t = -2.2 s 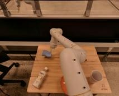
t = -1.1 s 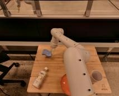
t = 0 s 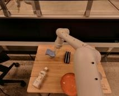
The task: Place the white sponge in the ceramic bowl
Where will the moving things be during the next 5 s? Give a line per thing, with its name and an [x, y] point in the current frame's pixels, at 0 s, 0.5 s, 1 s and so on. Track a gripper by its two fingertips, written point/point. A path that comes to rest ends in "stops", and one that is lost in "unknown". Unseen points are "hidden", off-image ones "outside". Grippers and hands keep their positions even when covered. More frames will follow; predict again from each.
light blue sponge: [50, 53] [51, 54] [53, 54] [53, 54] [54, 55] [54, 56] [55, 57] [56, 59] [57, 61] [59, 62] [61, 64]
robot's right gripper: [55, 52]/[55, 52] [56, 53]/[56, 52] [57, 53]/[57, 52] [59, 54]/[59, 53] [59, 54]/[59, 54] [59, 55]/[59, 54] [59, 56]/[59, 56] [61, 59]/[61, 58] [63, 60]/[63, 60] [64, 62]/[64, 61] [66, 63]/[66, 62]

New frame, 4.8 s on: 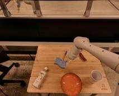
light blue sponge: [60, 63] [62, 65] [64, 68] [66, 69] [67, 71] [68, 71] [69, 71] [69, 72] [70, 72] [71, 72] [72, 72]
robot's right gripper: [66, 63]/[65, 62] [68, 65]/[67, 64] [69, 68]/[69, 67] [71, 70]/[71, 69] [72, 71]/[72, 70] [73, 71]/[73, 71] [74, 72]/[74, 71] [75, 73]/[74, 71] [76, 73]/[75, 72] [77, 73]/[76, 72] [77, 73]/[76, 71]

